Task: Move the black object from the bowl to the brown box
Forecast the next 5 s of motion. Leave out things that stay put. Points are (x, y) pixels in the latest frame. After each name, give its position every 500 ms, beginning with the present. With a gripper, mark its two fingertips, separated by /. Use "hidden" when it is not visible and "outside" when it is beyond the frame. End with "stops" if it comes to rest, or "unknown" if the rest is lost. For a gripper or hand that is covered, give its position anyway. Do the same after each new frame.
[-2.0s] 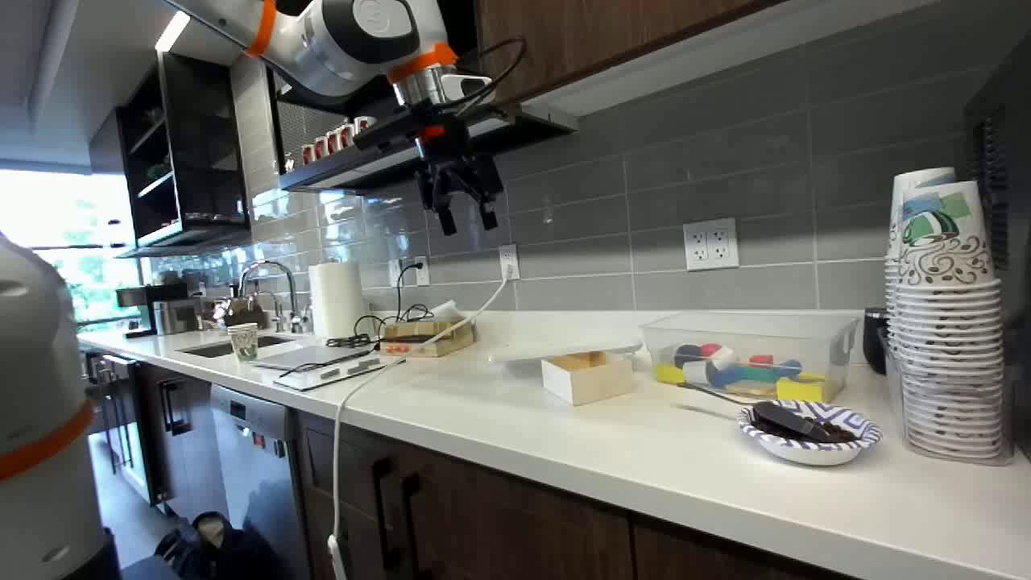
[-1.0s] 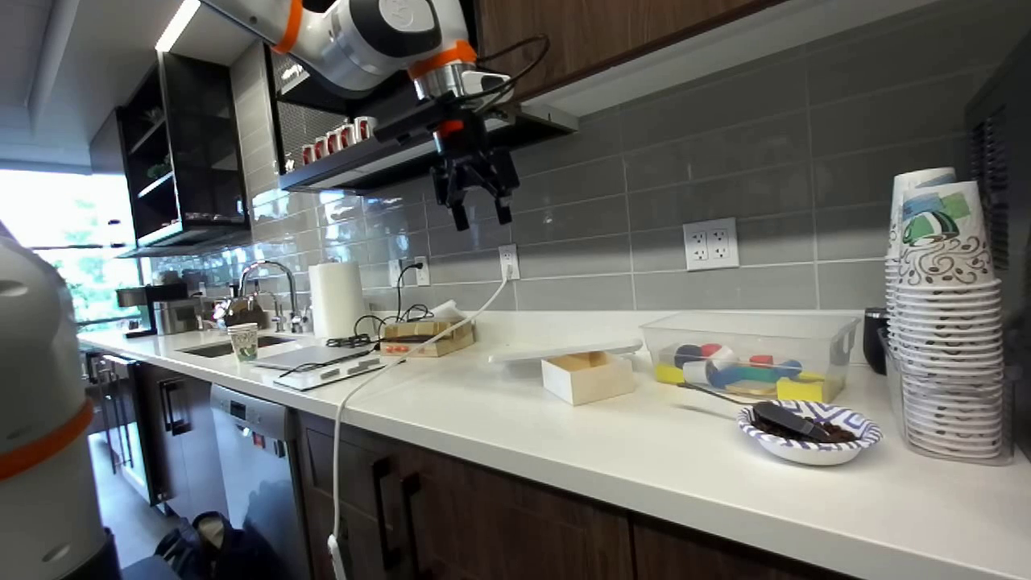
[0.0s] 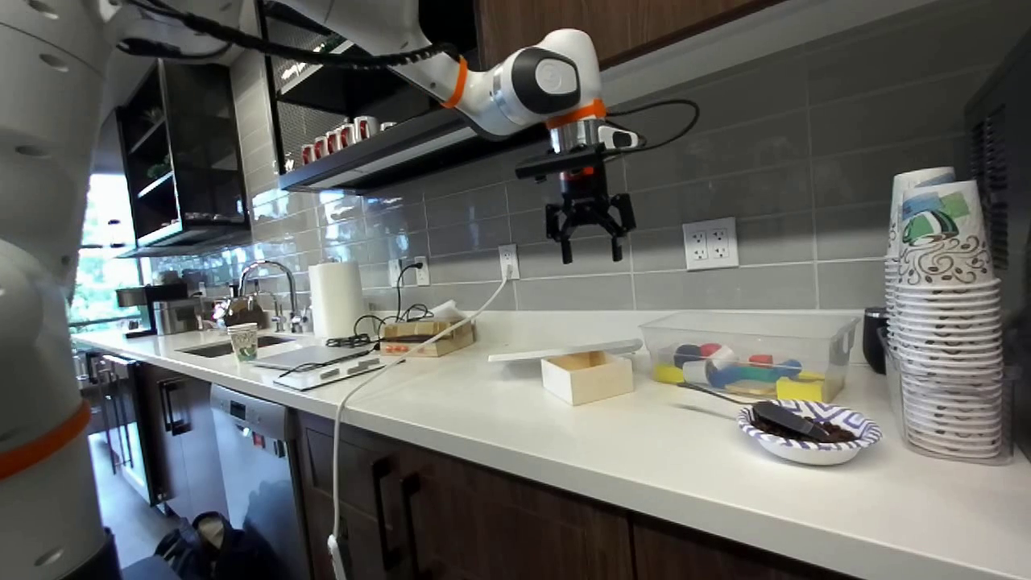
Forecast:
gripper: (617, 261)/(571, 264) (663, 278)/(616, 280) (682, 291)/(635, 292) (685, 304)/(640, 304) (692, 311)/(648, 310) (701, 319)/(658, 316) (711, 330)/(668, 327) (715, 329)/(671, 327) (725, 323)/(680, 323) (720, 326)/(676, 325) (709, 333)/(665, 330)

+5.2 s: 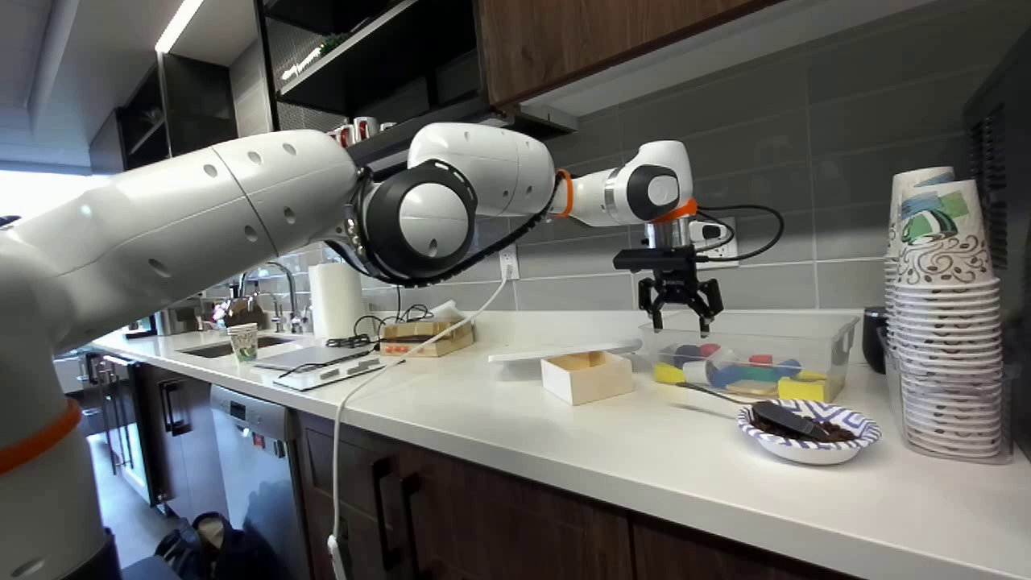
black round object: (688, 358) (674, 361) (659, 367) (654, 369) stops
clear plastic bin of toys: (749, 358) (735, 361) (719, 366) (712, 367) stops
small white cup: (698, 372) (682, 377) (667, 383) (662, 386) (660, 387) (660, 387) (660, 387) (664, 387) (668, 387) (676, 387) (679, 388)
gripper: (705, 336)/(662, 332) (689, 345)/(646, 337) (672, 355)/(630, 345) (667, 359)/(626, 348) (669, 354)/(629, 344) (693, 351)/(652, 343) (696, 354)/(654, 346) (695, 379)/(653, 367) (696, 381)/(653, 370) (683, 386)/(660, 379) (673, 384)/(665, 381)

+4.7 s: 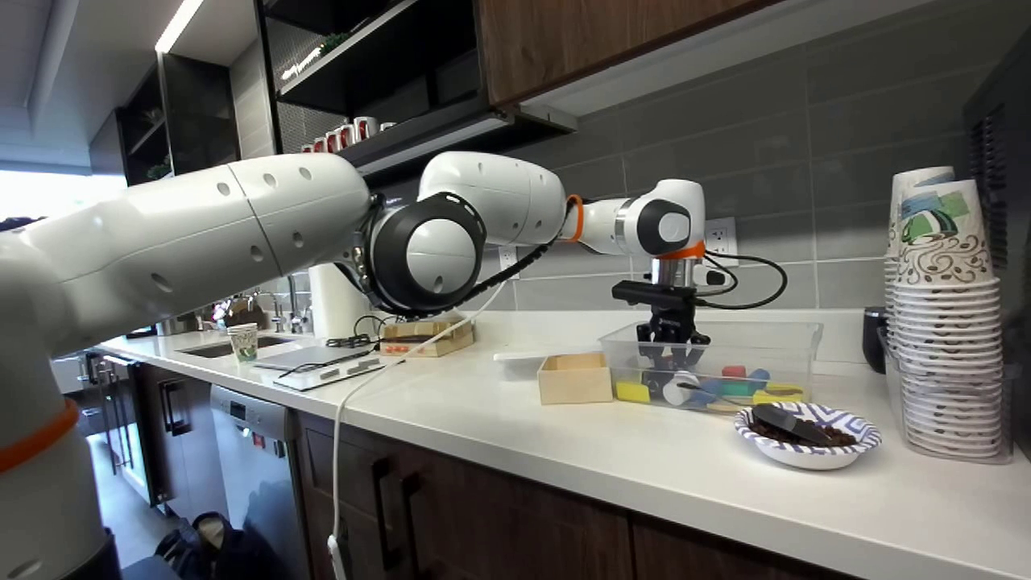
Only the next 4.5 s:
black round object: (654, 377) (653, 374) (652, 340) (640, 295) (613, 292) (586, 292) (564, 301) (555, 328) (554, 342) (566, 348)
gripper: (677, 386)/(663, 381) (671, 381)/(664, 379) (671, 343)/(664, 341) (661, 295)/(654, 294) (629, 291)/(622, 290) (602, 295)/(595, 294) (580, 305)/(574, 304) (569, 335)/(563, 333) (569, 348)/(563, 346) (582, 346)/(575, 345)

